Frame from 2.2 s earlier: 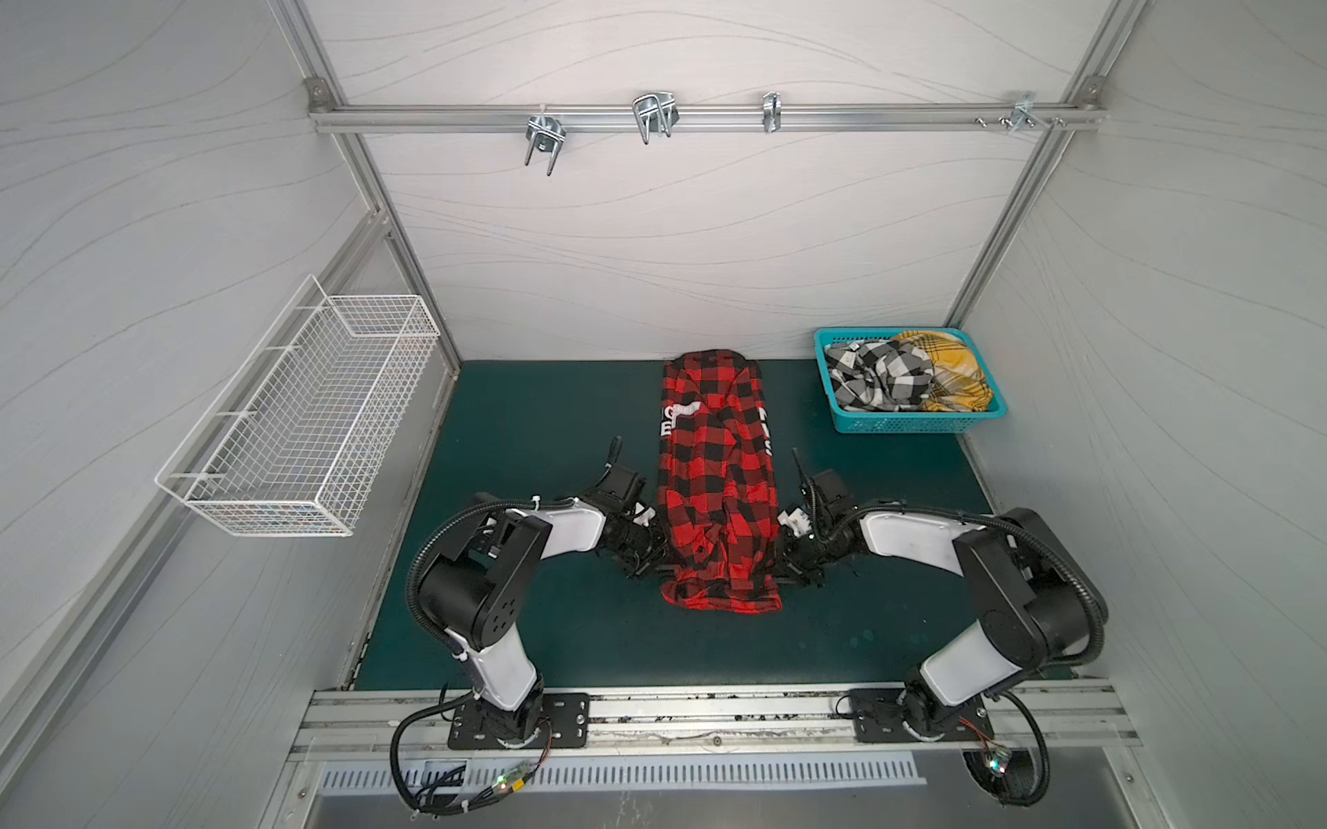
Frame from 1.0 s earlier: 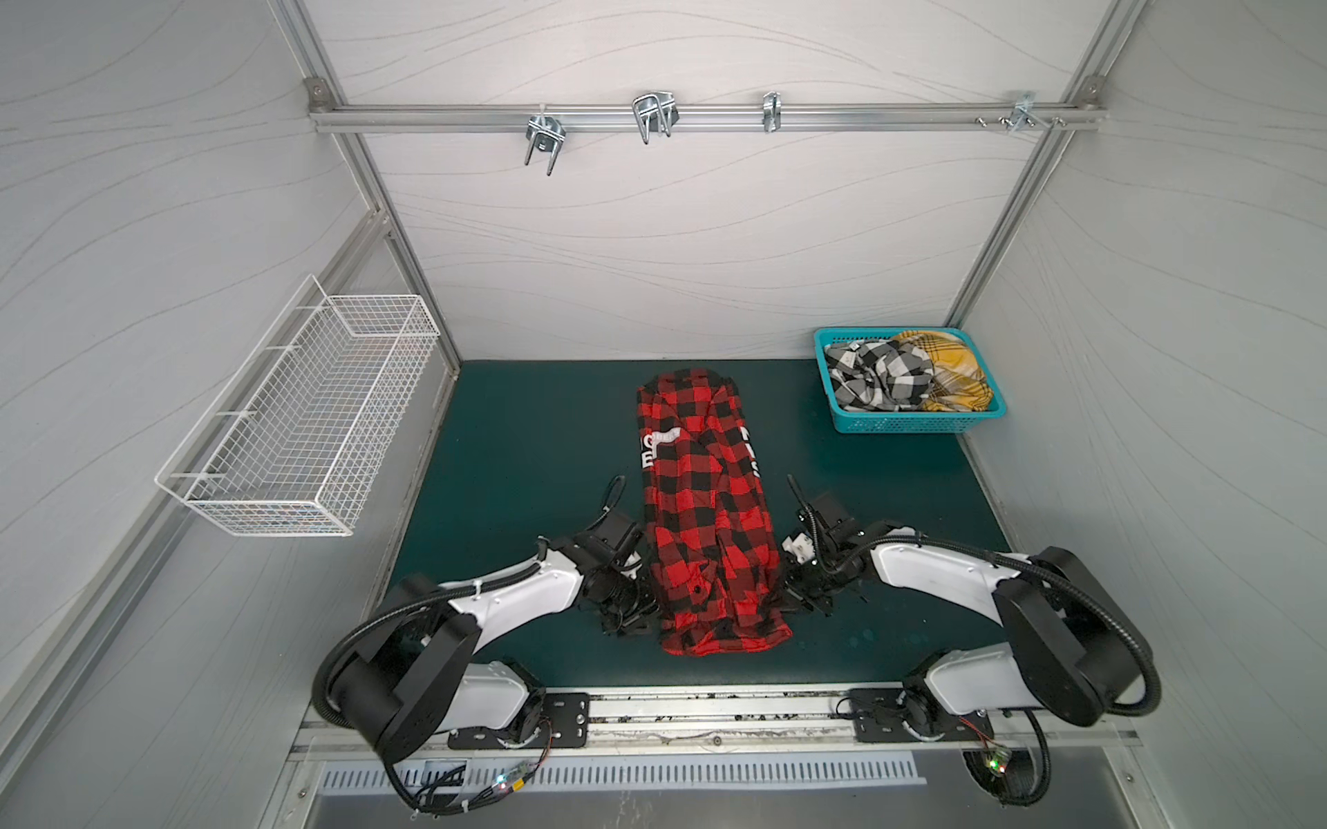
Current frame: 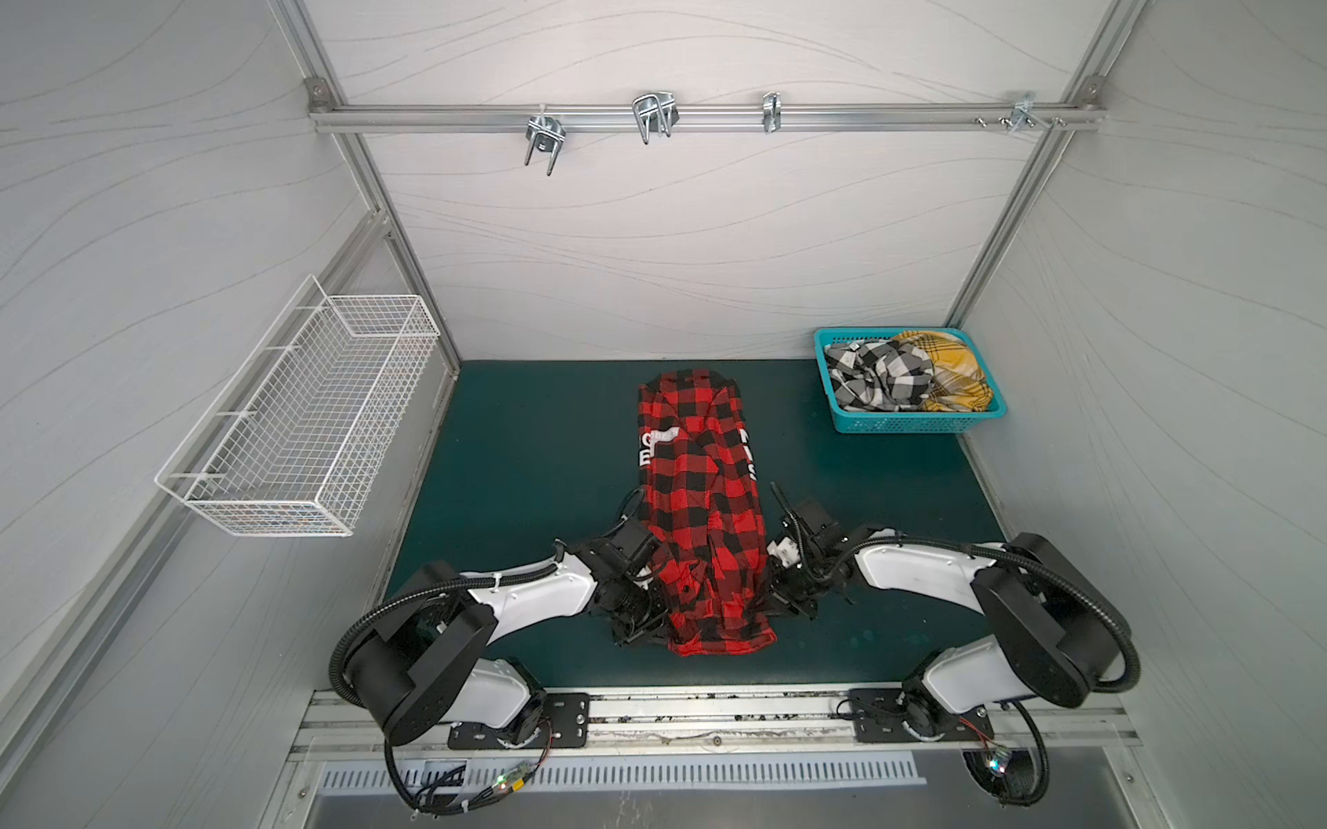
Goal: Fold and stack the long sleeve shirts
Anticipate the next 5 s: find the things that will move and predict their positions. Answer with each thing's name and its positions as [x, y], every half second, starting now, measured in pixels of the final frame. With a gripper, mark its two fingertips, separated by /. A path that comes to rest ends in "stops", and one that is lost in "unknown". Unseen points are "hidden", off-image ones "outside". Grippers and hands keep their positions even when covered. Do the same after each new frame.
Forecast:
red and black plaid shirt: [703, 512] [703, 512] [703, 512] [703, 512] [705, 510] [707, 481] [703, 452] [703, 450] [703, 460] [705, 512] [703, 512]
left gripper: [672, 640]/[682, 618] [674, 634]/[678, 624] [674, 634]/[678, 624] [673, 633]/[677, 623] [671, 620]/[675, 612] [678, 562]/[682, 555] [669, 433]/[675, 426] [667, 466]/[682, 451] [659, 503]/[684, 486] [658, 527]/[682, 509] [663, 512]/[678, 499]
right gripper: [763, 613]/[757, 601] [780, 626]/[765, 603] [775, 628]/[761, 610] [766, 630]/[760, 622] [767, 622]/[763, 614] [765, 562]/[761, 555] [752, 431]/[747, 424] [743, 459]/[732, 449] [745, 504]/[730, 494] [755, 545]/[739, 534] [726, 512]/[711, 502]

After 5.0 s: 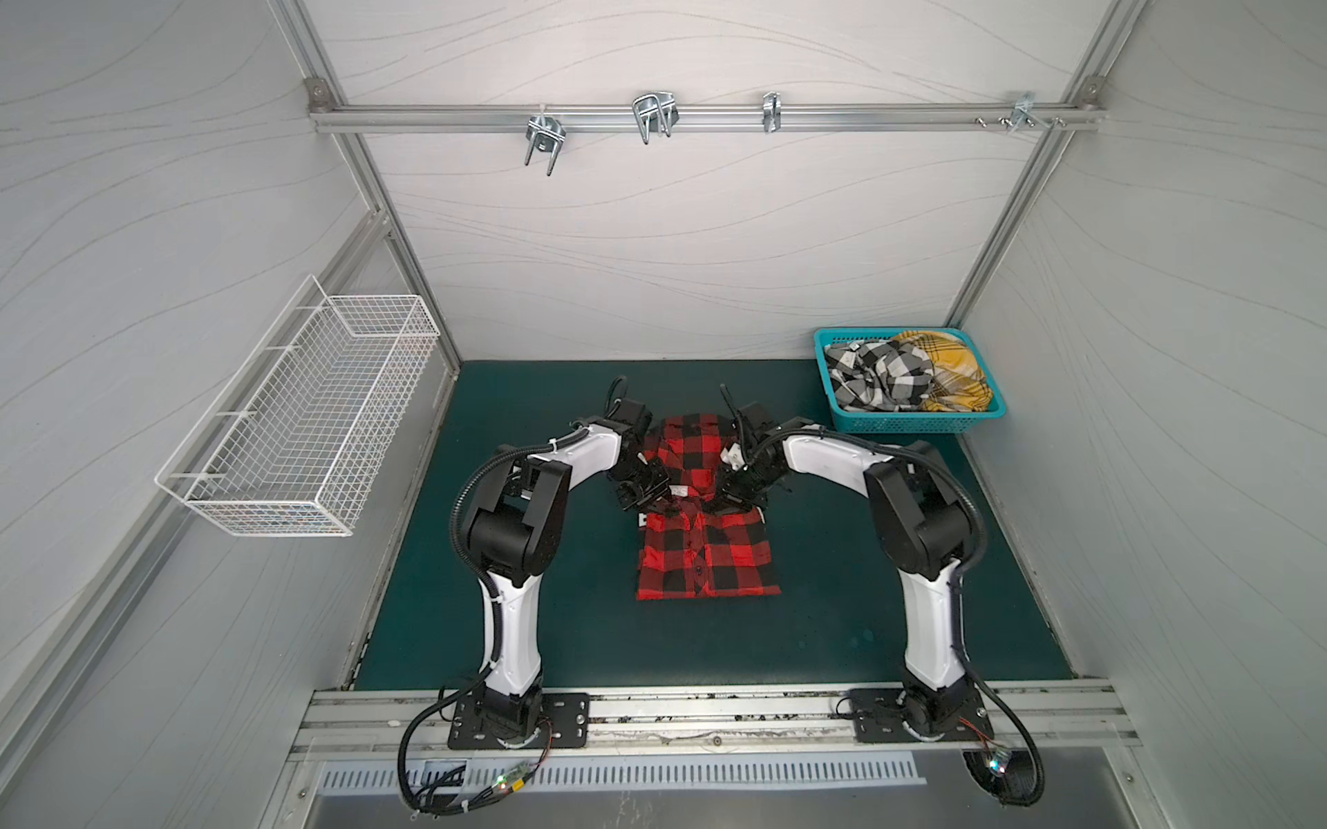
left gripper: [663, 512]/[678, 499] [653, 489]/[674, 473] [676, 506]/[695, 493] [673, 514]/[693, 502] [655, 550]/[678, 535] [657, 575]/[679, 560] [668, 530]/[691, 515] [679, 543]/[702, 530] [660, 512]/[687, 491] [637, 550]/[664, 522] [615, 587]/[642, 553]
right gripper: [726, 512]/[711, 502] [738, 495]/[721, 483] [746, 537]/[730, 526] [752, 543]/[735, 533] [741, 560]/[722, 552] [748, 582]/[730, 573] [765, 554]/[748, 541] [764, 582]/[747, 569] [780, 549]/[761, 524] [787, 570]/[765, 545] [794, 592]/[769, 566]

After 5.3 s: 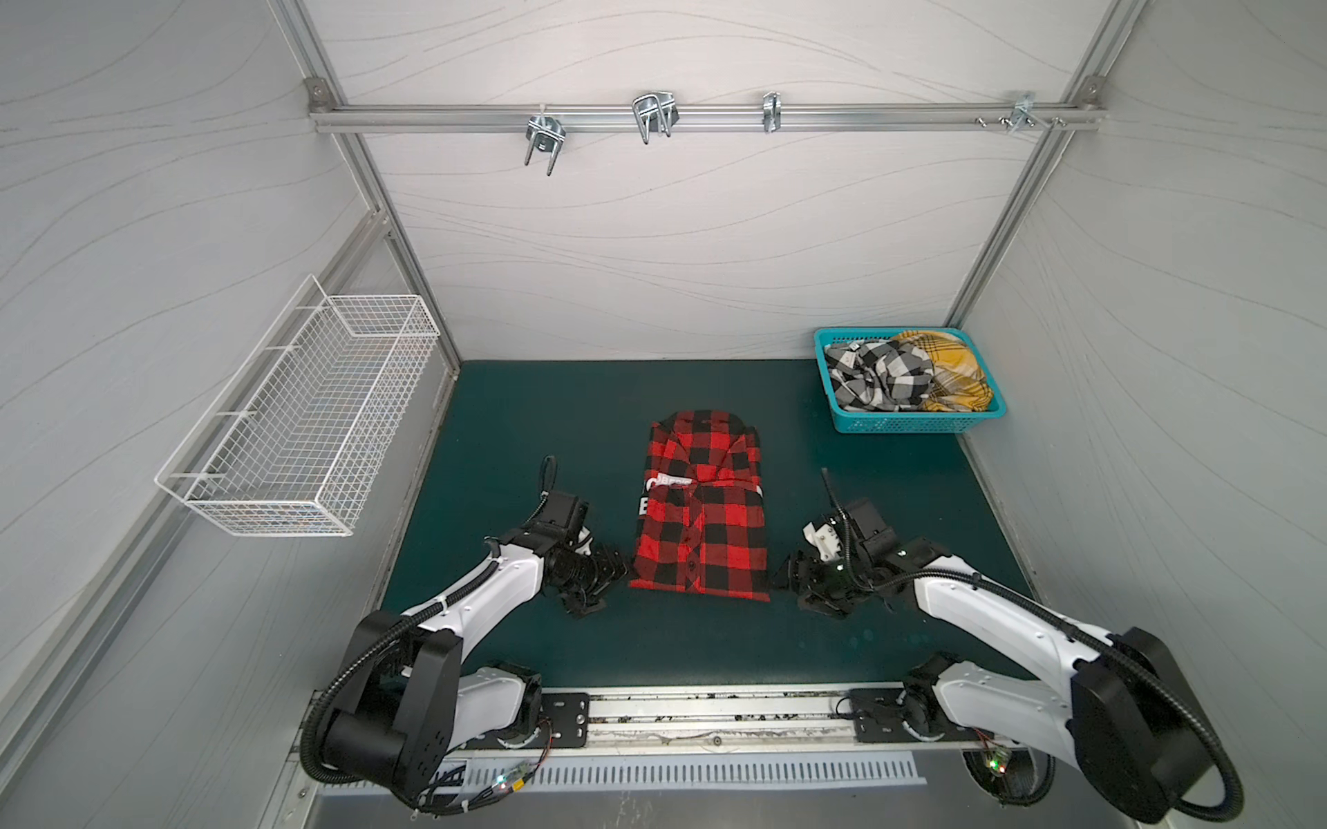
left gripper: [601, 609]/[628, 572] [608, 606]/[631, 570] [614, 603]/[632, 567] [619, 586]/[637, 554] [626, 560]/[649, 539] [633, 572]/[653, 555] [645, 532]/[662, 515] [654, 514]/[673, 497] [666, 545]/[688, 531] [675, 549]/[698, 535] [680, 523]/[702, 508]
right gripper: [798, 605]/[771, 578] [793, 608]/[771, 581] [789, 608]/[771, 581] [785, 590]/[768, 567] [773, 563]/[757, 549] [760, 575]/[746, 565] [743, 542]/[728, 532] [740, 521]/[724, 509] [751, 512]/[734, 499] stops

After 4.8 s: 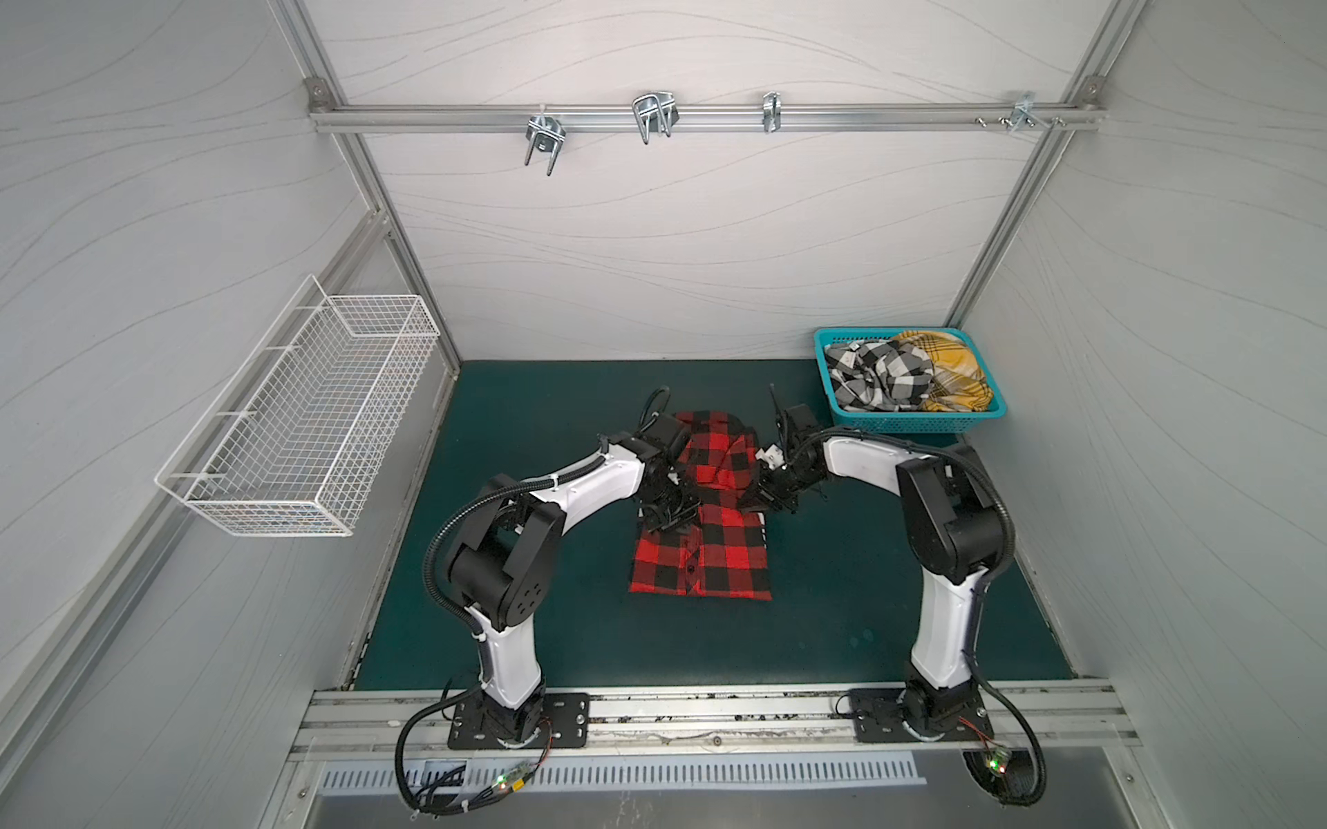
left gripper: [678, 533]/[701, 516] [683, 513]/[702, 500] [680, 506]/[698, 492] [653, 516]/[675, 497] [614, 582]/[641, 554] [600, 613]/[627, 576] [603, 614]/[631, 574] [610, 617]/[632, 576] [615, 614]/[629, 578] [627, 609]/[632, 582] [628, 607]/[632, 582]
right gripper: [753, 514]/[736, 502] [749, 527]/[734, 516] [745, 541]/[731, 531] [758, 527]/[741, 514] [779, 553]/[763, 537] [792, 582]/[775, 563] [785, 595]/[766, 579] [778, 595]/[761, 582] [770, 597]/[759, 583] stops

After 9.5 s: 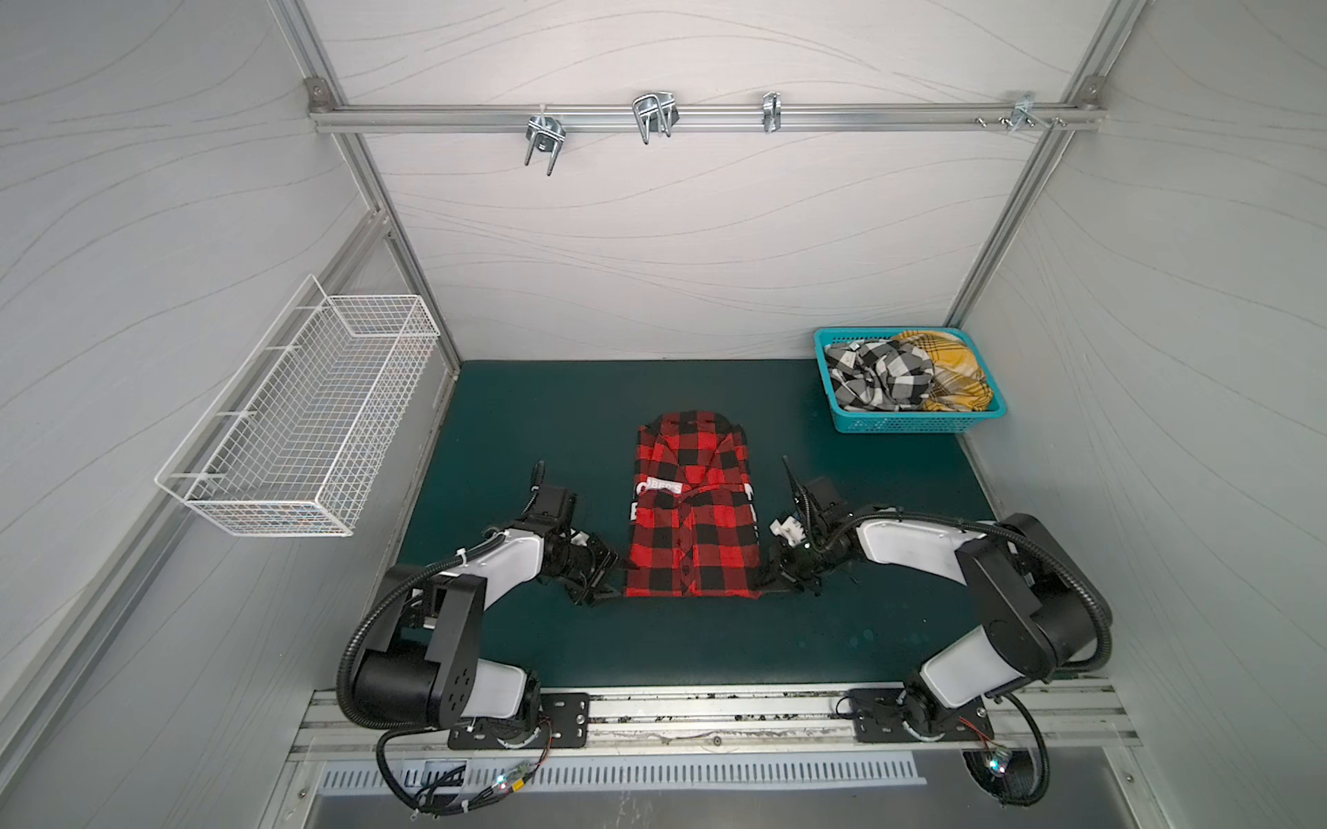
red and black plaid shirt: [693, 508] [691, 505] [690, 504] [690, 504] [689, 504] [691, 513] [698, 535] [705, 558] [719, 524] [732, 489] [732, 489]
left gripper: [622, 593]/[626, 589] [624, 593]/[627, 589] [626, 592]/[628, 588] [624, 591]/[626, 587] [623, 589]/[625, 585] [623, 597]/[625, 592] [627, 616]/[629, 611] [630, 636]/[632, 630] [647, 541]/[654, 532] [660, 436]/[692, 413] [649, 439]/[686, 416]
right gripper: [757, 589]/[755, 584] [755, 586]/[752, 582] [753, 584]/[751, 580] [754, 584]/[751, 579] [754, 583]/[752, 579] [761, 591]/[759, 586] [775, 611]/[773, 606] [790, 632]/[788, 626] [793, 545]/[787, 535] [792, 435]/[769, 411] [799, 458]/[778, 438]

